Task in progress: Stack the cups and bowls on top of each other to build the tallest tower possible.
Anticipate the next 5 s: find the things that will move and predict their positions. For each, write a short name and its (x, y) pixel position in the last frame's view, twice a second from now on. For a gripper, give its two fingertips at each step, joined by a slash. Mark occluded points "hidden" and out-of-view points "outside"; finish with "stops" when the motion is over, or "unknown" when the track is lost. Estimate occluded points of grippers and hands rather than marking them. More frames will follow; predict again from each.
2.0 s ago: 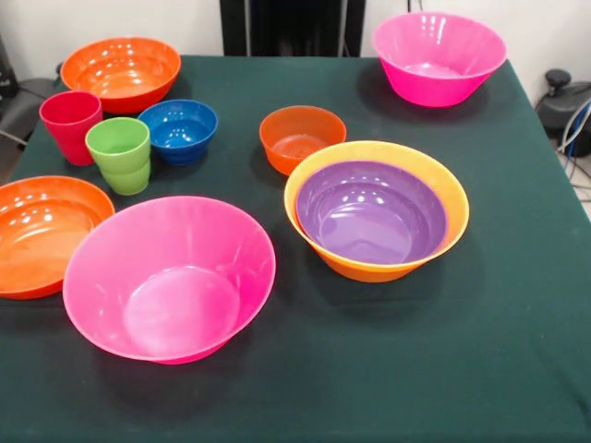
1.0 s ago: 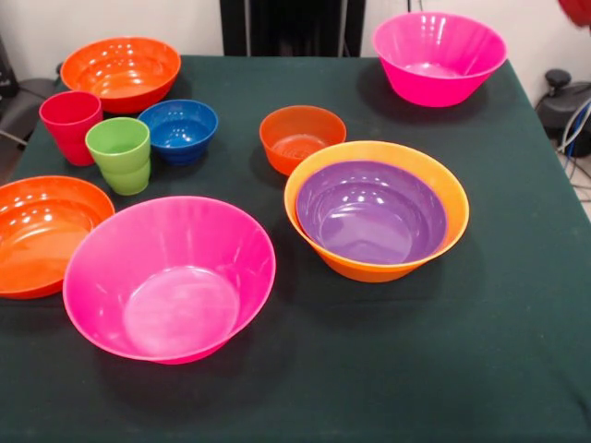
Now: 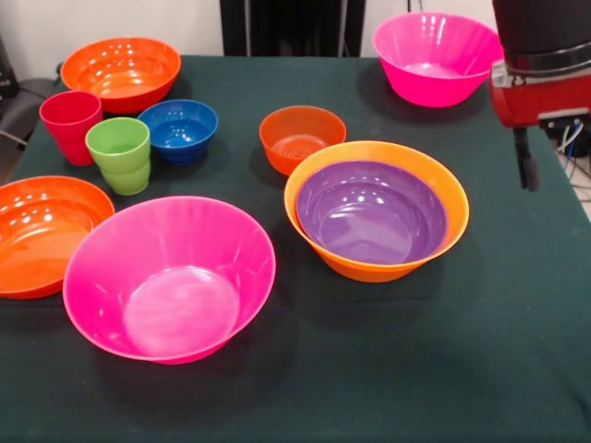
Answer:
robot gripper: (530, 188)/(589, 183) (555, 145)/(589, 140) (567, 134)/(589, 136) (560, 122)/(587, 131) (522, 99)/(566, 108) (491, 85)/(534, 94) (474, 82)/(516, 92) (465, 76)/(506, 87) (452, 70)/(493, 81) (433, 77)/(472, 90) (415, 86)/(452, 99)

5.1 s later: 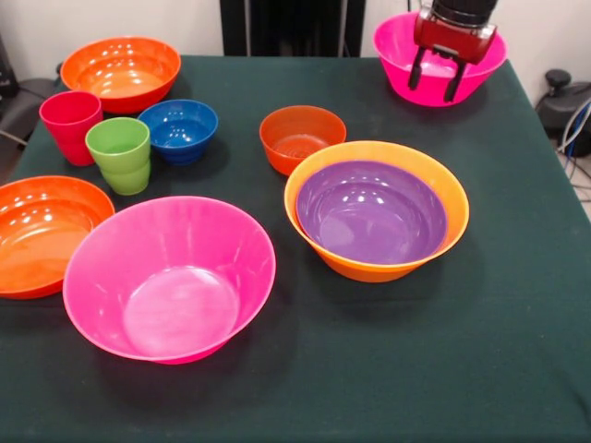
large pink bowl: (440, 58) (440, 57) (440, 57) (439, 55) (438, 50) (439, 48) (434, 51) (428, 55) (426, 55) (421, 53) (410, 49)
robot gripper: (412, 88)/(448, 101) (418, 74)/(455, 87) (430, 63)/(468, 75) (441, 60)/(478, 72) (449, 66)/(486, 78) (453, 69)/(489, 80) (452, 66)/(488, 77) (454, 60)/(490, 71) (453, 59)/(489, 69) (445, 61)/(481, 73) (442, 63)/(467, 72)

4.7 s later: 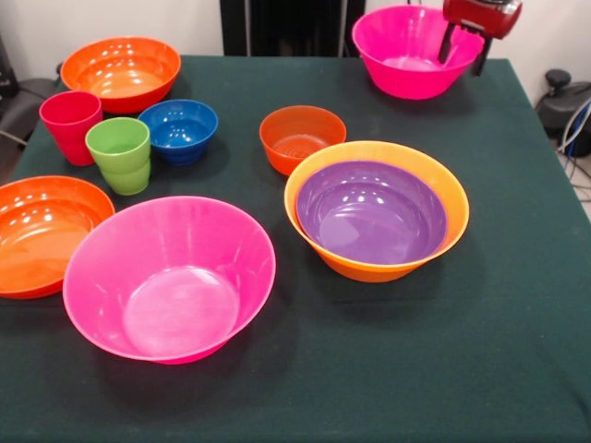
large pink bowl: (417, 51) (406, 48) (401, 49) (402, 50) (406, 53) (417, 61) (436, 75) (452, 90) (458, 97) (463, 104) (468, 116)
robot gripper: (441, 62)/(477, 75) (443, 63)/(461, 71) (440, 64)/(455, 72) (441, 68)/(456, 76) (447, 70)/(461, 78) (459, 78)/(474, 86) (480, 93)/(495, 102) (497, 110)/(513, 119) (504, 120)/(519, 129) (510, 129)/(526, 138) (514, 142)/(535, 153)

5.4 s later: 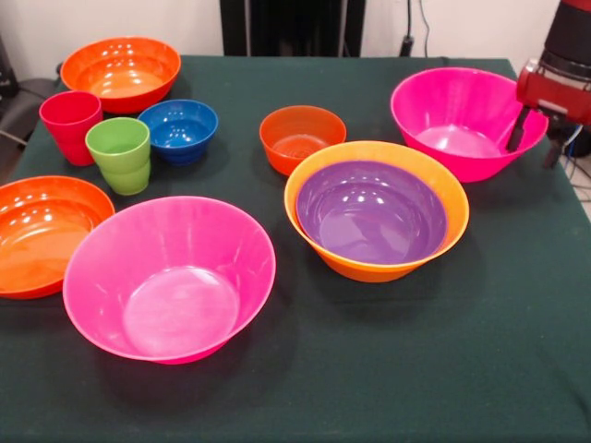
large pink bowl: (469, 123) (491, 117) (491, 118) (490, 118) (486, 127) (484, 131) (484, 131) (485, 132) (486, 133) (491, 137) (492, 138)
robot gripper: (511, 150)/(549, 167) (512, 174)/(554, 188) (512, 174)/(554, 189) (513, 174)/(556, 189) (521, 169)/(565, 183) (525, 167)/(569, 181) (525, 168)/(569, 181) (527, 167)/(572, 181) (533, 163)/(577, 178) (543, 164)/(568, 173) (546, 162)/(567, 170)

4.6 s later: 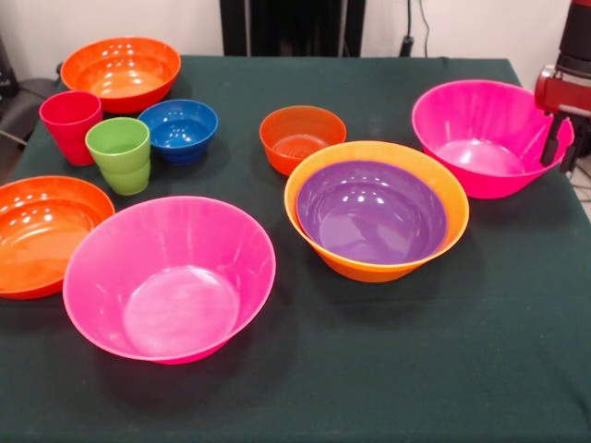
large pink bowl: (492, 138) (491, 138) (490, 135) (487, 129) (483, 124) (503, 118) (569, 103) (578, 137) (577, 157) (563, 155) (551, 147)
robot gripper: (546, 164)/(566, 172) (547, 162)/(567, 169) (548, 153)/(569, 160) (550, 138)/(571, 143) (547, 123)/(568, 127) (565, 98)/(583, 99) (589, 65)/(589, 61) (589, 88)/(589, 81) (589, 104)/(589, 94) (584, 106)/(589, 97) (556, 100)/(572, 93)

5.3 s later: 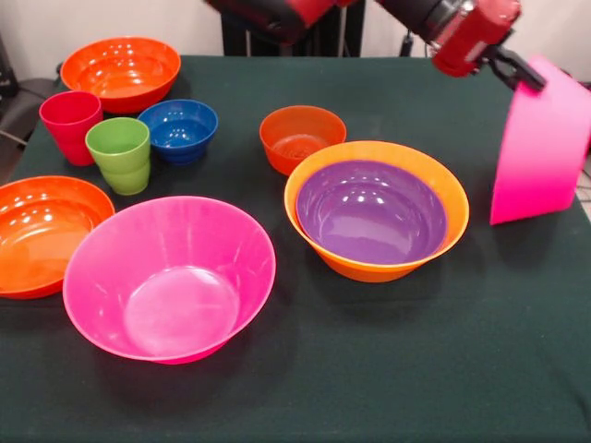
large pink bowl: (541, 141) (513, 109) (496, 48) (501, 9) (524, 3) (549, 6) (558, 17) (561, 36) (556, 52) (545, 60) (539, 65)
robot gripper: (528, 93)/(543, 86) (489, 55)/(503, 48) (489, 3)/(501, 0) outside outside outside outside outside (551, 5)/(562, 1) (538, 16)/(549, 8) (527, 25)/(538, 17)

